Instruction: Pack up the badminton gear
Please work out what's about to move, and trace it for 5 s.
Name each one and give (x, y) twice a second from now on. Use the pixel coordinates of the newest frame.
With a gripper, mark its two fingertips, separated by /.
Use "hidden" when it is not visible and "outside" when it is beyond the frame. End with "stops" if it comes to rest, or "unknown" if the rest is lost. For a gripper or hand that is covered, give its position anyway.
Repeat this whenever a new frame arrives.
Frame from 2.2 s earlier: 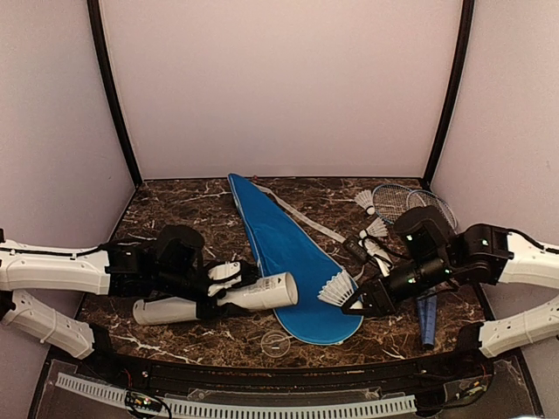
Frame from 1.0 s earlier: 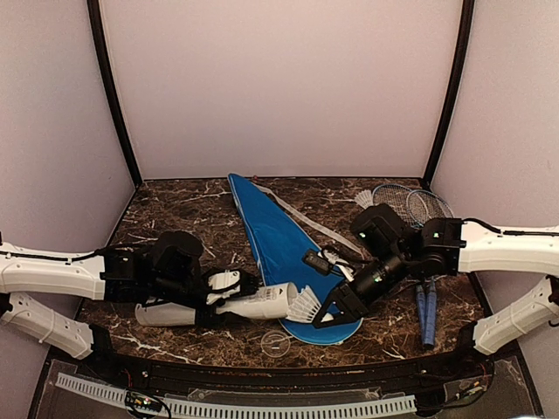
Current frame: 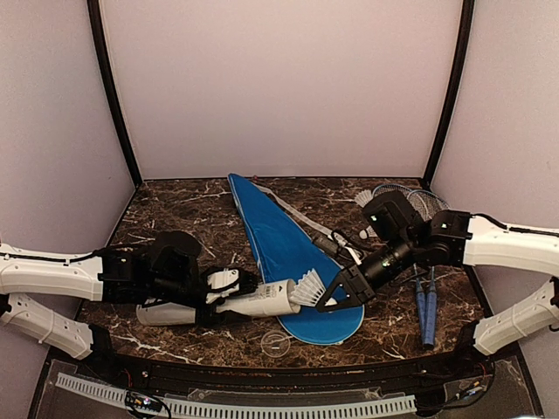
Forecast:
white shuttlecock: (312, 292) (308, 313) (310, 319) (315, 297) (312, 298) (312, 300) (312, 298) (311, 297) (309, 300) (306, 305) (303, 311)
robot's right gripper: (318, 309)/(321, 307) (316, 330)/(319, 327) (319, 336)/(321, 332) (321, 307)/(324, 305) (319, 317)/(322, 315) (318, 317)/(321, 315) (318, 314)/(321, 313) (319, 312)/(322, 311) (315, 317)/(318, 316) (311, 325)/(314, 322) (309, 330)/(311, 326)

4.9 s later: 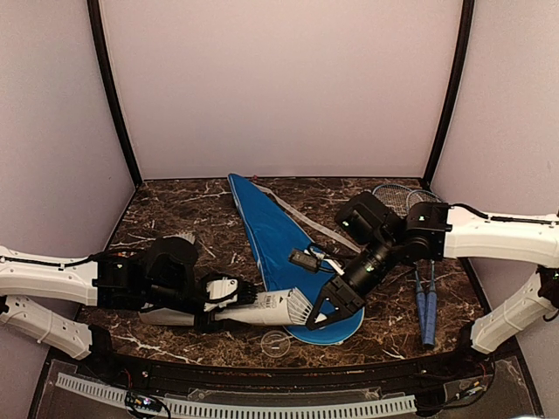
white shuttlecock tube: (220, 310) (221, 313) (220, 316) (220, 317) (220, 318) (221, 321) (223, 327) (226, 325) (227, 317) (225, 314) (225, 311)
white shuttlecock: (303, 310) (304, 318) (303, 323) (303, 324) (303, 325) (300, 329) (299, 333) (299, 326) (302, 313) (298, 308) (296, 303)
robot's left gripper: (249, 297)/(249, 324) (250, 301)/(249, 329) (249, 304)/(248, 332) (247, 306)/(245, 334) (249, 307)/(247, 335) (250, 313)/(247, 341) (258, 319)/(254, 347) (258, 317)/(256, 345) (257, 305)/(256, 333) (256, 302)/(256, 329) (255, 300)/(256, 328)
robot's right gripper: (309, 328)/(311, 325) (310, 338)/(312, 335) (312, 342)/(314, 340) (314, 342)/(316, 341) (312, 342)/(315, 341) (309, 346)/(312, 345) (306, 342)/(309, 341) (302, 331)/(309, 330) (313, 312)/(321, 310) (311, 307)/(316, 306) (301, 303)/(305, 302)

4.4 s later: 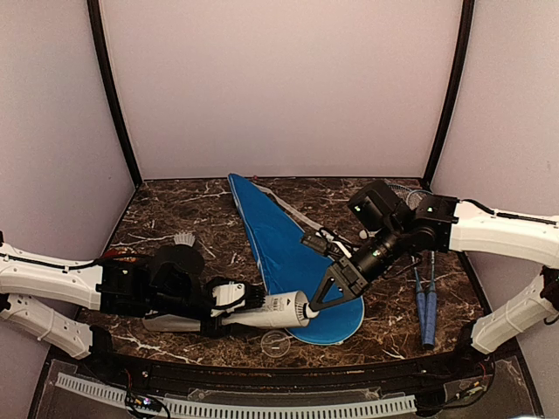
white shuttlecock tube: (225, 314) (225, 312) (225, 309) (200, 288) (159, 253) (132, 230) (131, 228) (132, 228) stops
white shuttlecock: (299, 309) (296, 304) (294, 299) hidden hidden hidden hidden hidden hidden hidden hidden
white shuttlecock: (375, 230) hidden hidden hidden hidden hidden (375, 230) (375, 230) (375, 231) (375, 238) (375, 246)
robot's left gripper: (256, 302)/(256, 330) (255, 300)/(256, 328) (254, 298)/(255, 326) (238, 268)/(244, 293) (162, 200)/(180, 212) (136, 193)/(155, 201) (133, 192)/(153, 199) (135, 190)/(155, 198) (137, 191)/(156, 199) stops
robot's right gripper: (312, 308)/(316, 307) (302, 304)/(306, 302) (287, 306)/(292, 304) (307, 243)/(326, 242) (261, 252)/(286, 248) (205, 263)/(228, 258) (190, 268)/(212, 261) (286, 221)/(309, 217) (345, 221)/(365, 214) (352, 231)/(372, 226) (361, 241)/(377, 236)

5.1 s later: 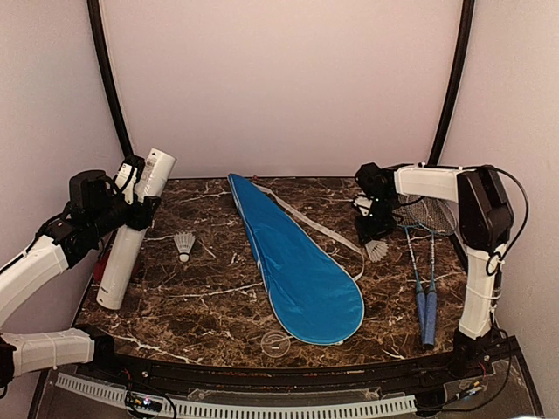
white shuttlecock tube: (135, 229) (135, 229) (137, 229) (164, 232) (203, 242) (246, 258) stops
white shuttlecock: (375, 248) (373, 249) (374, 249) (366, 231) (350, 203) (331, 171) (310, 170) (295, 167) (299, 164) (294, 174) (296, 179)
robot's left gripper: (139, 192)/(159, 200) (140, 192)/(159, 200) (141, 192)/(160, 200) (171, 198)/(187, 210) (232, 215)/(244, 230) (265, 229)/(276, 249) (266, 228)/(277, 249) (264, 227)/(277, 247) (264, 224)/(276, 244) (264, 231)/(276, 251) (261, 231)/(273, 251)
robot's right gripper: (362, 244)/(375, 239) (362, 243)/(370, 239) (362, 248)/(370, 245) (352, 238)/(359, 238) (339, 178)/(343, 181) (325, 146)/(327, 150) (291, 149)/(294, 152) (285, 146)/(289, 149) (290, 142)/(294, 145) (284, 156)/(288, 160) (284, 161)/(289, 166)

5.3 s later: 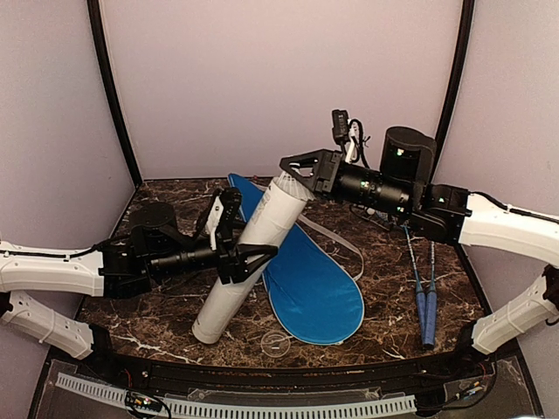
white shuttlecock tube: (248, 260) (248, 261) (248, 262) (249, 270) (242, 272) (238, 281) (237, 283) (238, 283) (238, 281) (239, 282) (243, 284)
white shuttlecock: (293, 181) (288, 181) (287, 179) (289, 185) (292, 203) (297, 225) (298, 231) (298, 229) (295, 222) stops
robot's left gripper: (264, 230)/(276, 250) (265, 232)/(278, 251) (266, 233)/(277, 252) (268, 240)/(278, 258) (261, 249)/(270, 272) (259, 262)/(266, 287) (260, 264)/(266, 289) (260, 264)/(267, 288) (261, 261)/(267, 284) (261, 260)/(268, 283) (263, 256)/(271, 278)
robot's right gripper: (281, 165)/(286, 169) (274, 167)/(280, 169) (271, 166)/(277, 168) (276, 173)/(282, 174) (273, 194)/(290, 194) (292, 194)/(307, 193) (292, 223)/(301, 221) (291, 219)/(295, 218) (287, 210)/(291, 210) stops

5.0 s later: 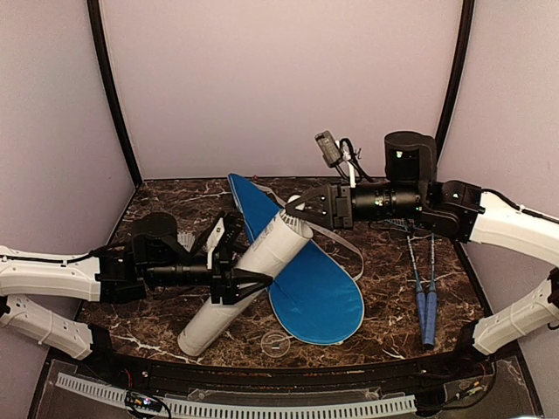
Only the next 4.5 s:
white shuttlecock tube: (244, 284) (244, 282) (245, 283) (245, 283) (245, 284) (244, 283) (236, 277) (208, 244) (196, 239) (195, 242)
white shuttlecock: (294, 218) (291, 212) (293, 216) (294, 216) (294, 224) (291, 227) (281, 220) hidden hidden hidden
robot's left gripper: (263, 256)/(271, 278) (263, 256)/(270, 277) (265, 259)/(271, 281) (264, 257)/(271, 279) (264, 258)/(271, 280) (264, 258)/(271, 280) (259, 254)/(267, 276) (216, 206)/(227, 220) (205, 204)/(214, 216) (209, 211)/(218, 224)
robot's right gripper: (286, 211)/(290, 209) (294, 204)/(304, 202) (285, 187)/(294, 186) (291, 204)/(295, 203) (288, 219)/(292, 216) (286, 227)/(295, 220) (306, 199)/(317, 197) (355, 200)/(373, 201) (367, 209)/(383, 209) (361, 210)/(374, 207)

